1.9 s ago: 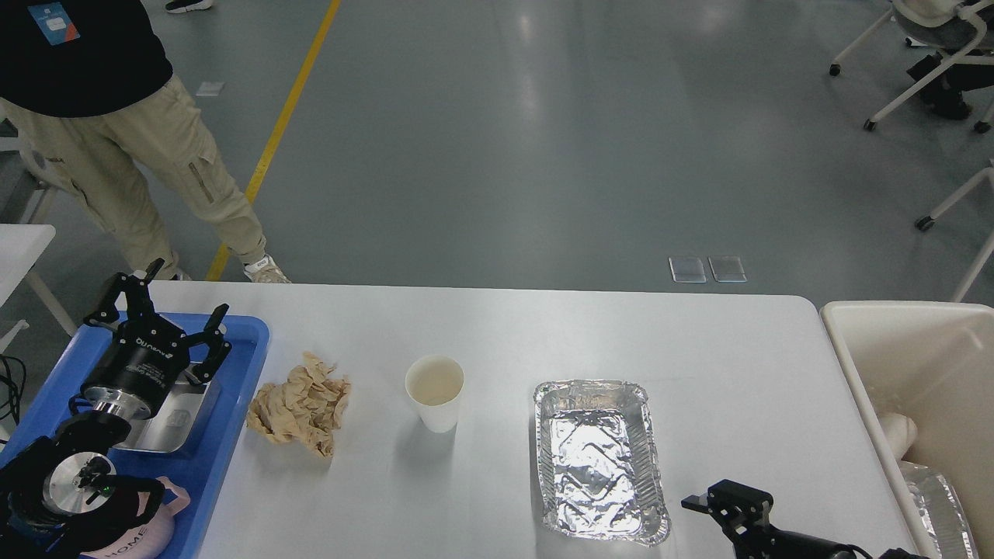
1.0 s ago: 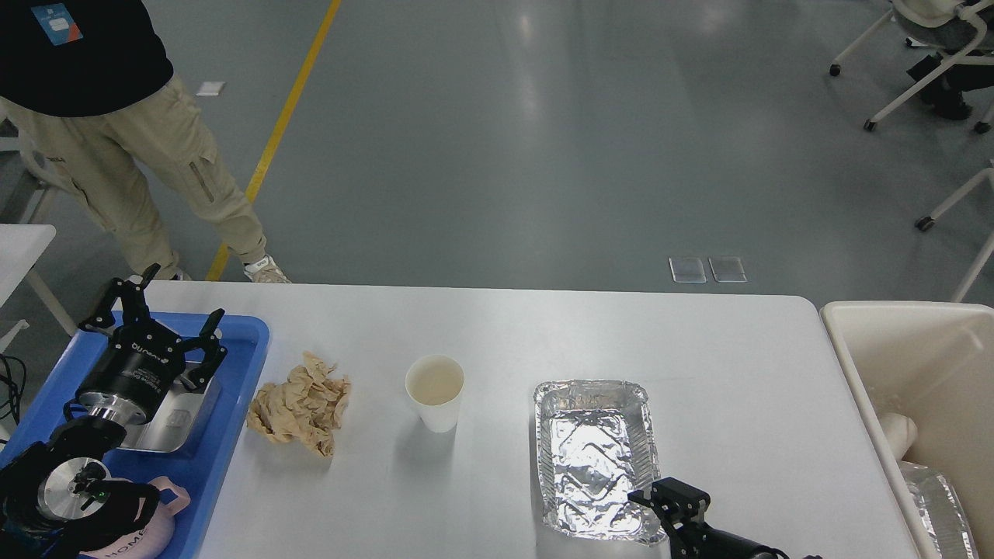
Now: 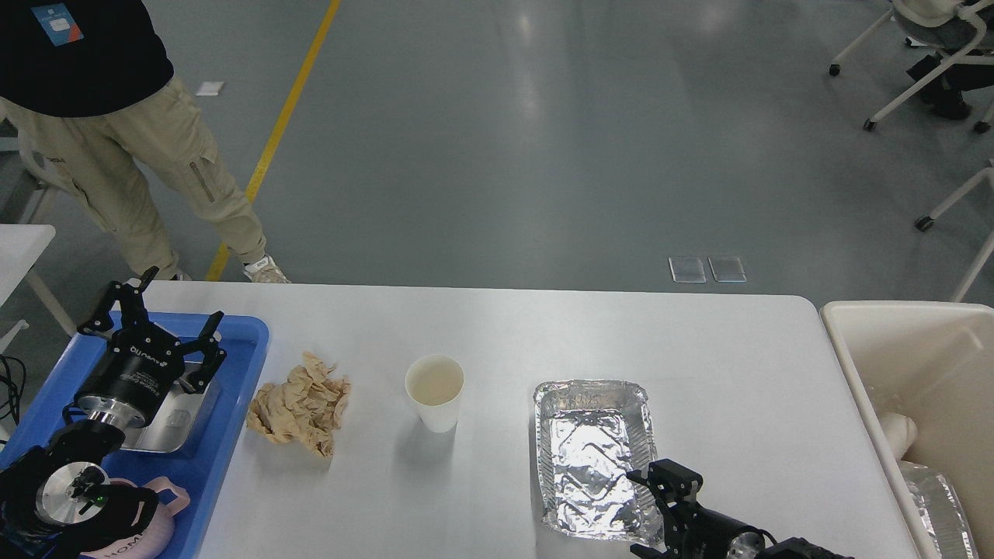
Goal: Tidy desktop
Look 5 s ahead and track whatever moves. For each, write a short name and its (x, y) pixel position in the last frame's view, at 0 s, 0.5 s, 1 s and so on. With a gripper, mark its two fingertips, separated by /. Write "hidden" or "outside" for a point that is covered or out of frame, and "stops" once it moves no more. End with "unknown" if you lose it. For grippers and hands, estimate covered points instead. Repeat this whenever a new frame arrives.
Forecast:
aluminum foil tray: (599, 460) (592, 447) (586, 440) (585, 439) (580, 425) (577, 421) (570, 419) (573, 411) (608, 398) (706, 378) (648, 401)
robot's left gripper: (161, 269)/(219, 310) (163, 270)/(220, 311) (163, 270)/(220, 311) (162, 269)/(219, 310) (159, 268)/(217, 309) (154, 274)/(212, 315) (151, 276)/(209, 317) (147, 281)/(206, 321) (144, 280)/(203, 320) (147, 280)/(207, 319) (142, 293)/(202, 331)
robot's right gripper: (627, 471)/(631, 537) (628, 455)/(631, 519) (618, 444)/(625, 507) (612, 449)/(621, 509) (601, 468)/(608, 491) (594, 477)/(601, 499) (595, 483)/(595, 483) (595, 472)/(595, 472) (651, 448)/(651, 448) (770, 410)/(770, 410) (716, 422)/(716, 422)

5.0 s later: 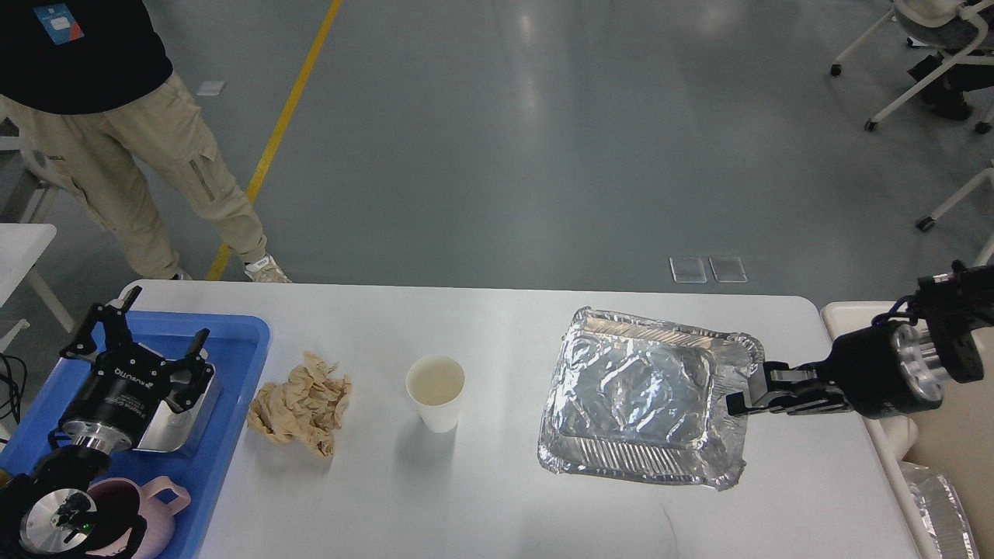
aluminum foil tray: (651, 398) (621, 436) (669, 461) (644, 422) (607, 369) (570, 315) (576, 307) (583, 342) (597, 353) (620, 340) (644, 328)
robot's left gripper: (143, 292)/(203, 330) (131, 291)/(193, 328) (120, 290)/(184, 327) (121, 292)/(187, 327) (108, 289)/(179, 321) (101, 301)/(174, 331) (96, 304)/(169, 334) (91, 304)/(165, 333) (80, 307)/(158, 335) (71, 313)/(151, 338) (58, 323)/(139, 349)
robot's right gripper: (717, 412)/(717, 412) (688, 440)/(688, 440) (742, 443)/(742, 443) (710, 400)/(710, 400) (670, 308)/(670, 308) (642, 307)/(642, 307) (654, 307)/(654, 307) (665, 347)/(665, 347) (668, 377)/(668, 377) (684, 365)/(684, 365) (727, 334)/(727, 334)

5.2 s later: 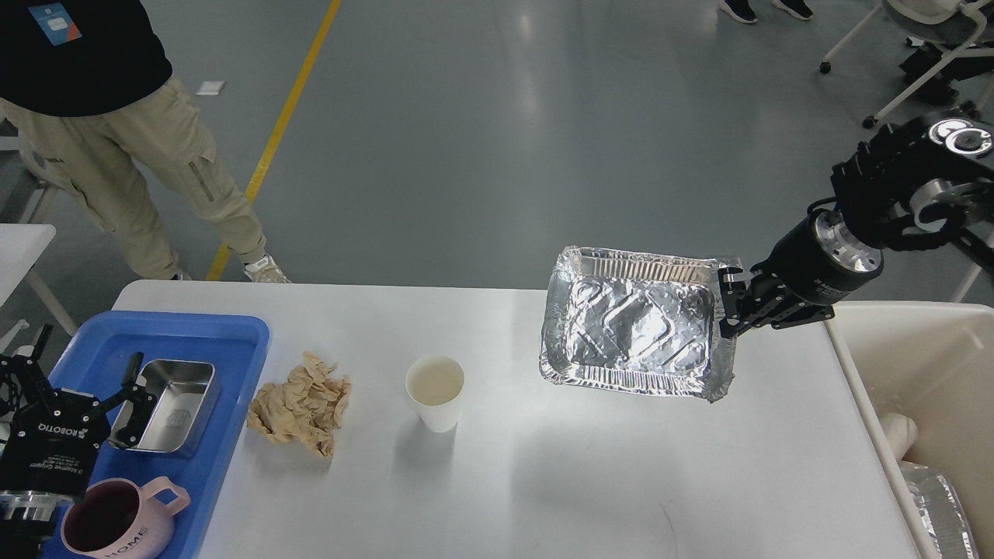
aluminum foil tray: (640, 323) (669, 309) (697, 292) (717, 237) (734, 220) (740, 219) (756, 206) (752, 237) (709, 342) (708, 358) (699, 379)
robot's right gripper: (719, 330)/(719, 330) (774, 332)/(774, 332) (770, 305)/(770, 305) (778, 283)/(778, 283) (776, 293)/(776, 293) (792, 288)/(792, 288) (788, 275)/(788, 275) (792, 302)/(792, 302) (754, 421)/(754, 421) (747, 404)/(747, 404) (740, 464)/(740, 464)

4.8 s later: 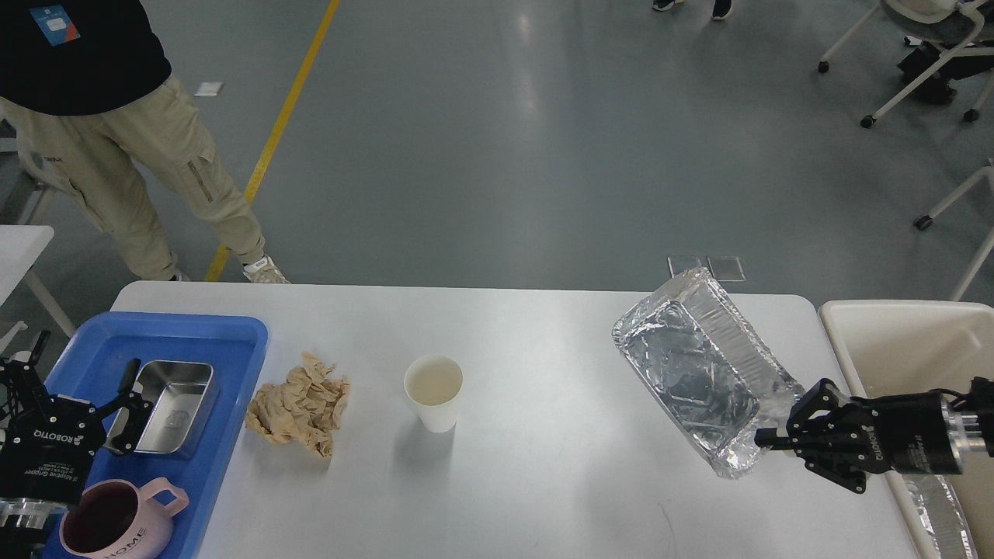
aluminum foil tray: (708, 371) (679, 397) (654, 415) (656, 415) (659, 415) (661, 411) (680, 397) (674, 375) stops
robot's left gripper: (55, 330)/(135, 356) (53, 330)/(134, 357) (54, 340)/(130, 368) (47, 345)/(105, 390) (79, 305)/(96, 368) (73, 340)/(26, 388) (69, 290)/(31, 338) (62, 271)/(17, 302) (144, 330)/(86, 318) (338, 335)/(301, 305) (408, 373)/(377, 337)
robot's right gripper: (747, 441)/(747, 441) (731, 481)/(731, 481) (706, 473)/(706, 473) (710, 475)/(710, 475) (711, 470)/(711, 470) (713, 467)/(713, 467) (731, 456)/(731, 456) (724, 435)/(724, 435) (714, 434)/(714, 434) (715, 432)/(715, 432) (721, 437)/(721, 437)

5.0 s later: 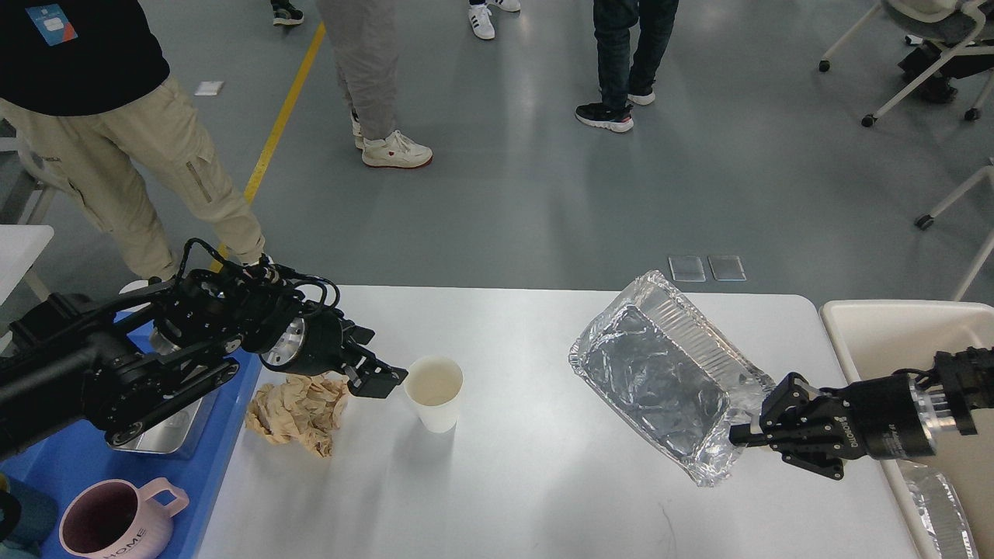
aluminum foil tray: (671, 377) (669, 376) (666, 376) (661, 374) (655, 373) (652, 379) (646, 384) (640, 385) (630, 378) (620, 372) (619, 374)
white paper cup: (435, 393) (435, 393) (429, 395) (422, 399) (415, 402) (353, 350) (269, 278) (202, 195) (362, 200) (532, 213) (617, 275)
robot's left gripper: (407, 372)/(376, 336) (415, 374)/(384, 339) (425, 378)/(394, 344) (421, 379)/(401, 358) (402, 386)/(402, 386) (376, 366)/(376, 366) (282, 282)/(281, 282) (185, 193)/(183, 193) (305, 133)/(302, 131) (529, 189)/(526, 184) (640, 248)/(637, 242)
robot's right gripper: (721, 437)/(721, 437) (719, 436)/(719, 436) (708, 428)/(708, 428) (705, 426)/(705, 426) (708, 431)/(708, 431) (711, 434)/(711, 434) (716, 433)/(716, 433) (703, 432)/(703, 432) (683, 414)/(683, 414) stops

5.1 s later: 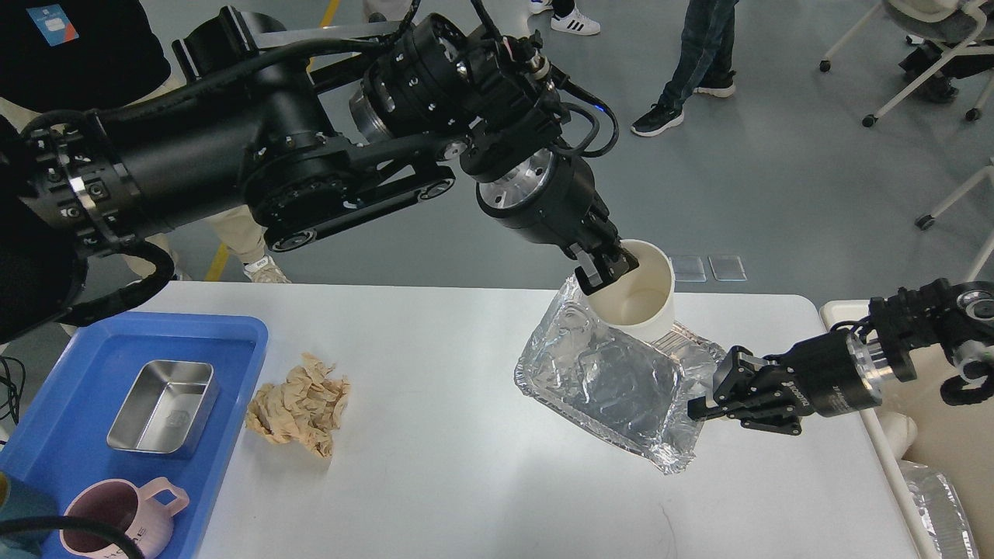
aluminum foil tray: (620, 374) (621, 376) (620, 380) (621, 386) (631, 390) (631, 390) (636, 390) (642, 389) (647, 388) stops
white paper cup: (631, 290) (586, 340) (607, 351) (622, 360) (696, 447) (696, 447) (700, 449) (706, 448) (710, 448) stops
robot's left gripper: (636, 265)/(634, 258) (588, 316)/(586, 310) (614, 332)/(603, 301) (613, 305)/(581, 247) (527, 225)/(482, 190) (284, 160)/(243, 180) (164, 252)/(112, 274) (66, 288)/(10, 325) (58, 291)/(5, 331) (182, 331)/(121, 318) (288, 387)/(239, 359)
robot's right gripper: (681, 411)/(681, 411) (684, 417)/(684, 417) (686, 421)/(686, 421) (687, 427)/(687, 427) (694, 436)/(694, 436) (692, 433)/(692, 433) (702, 431)/(702, 431) (712, 432)/(712, 432) stops

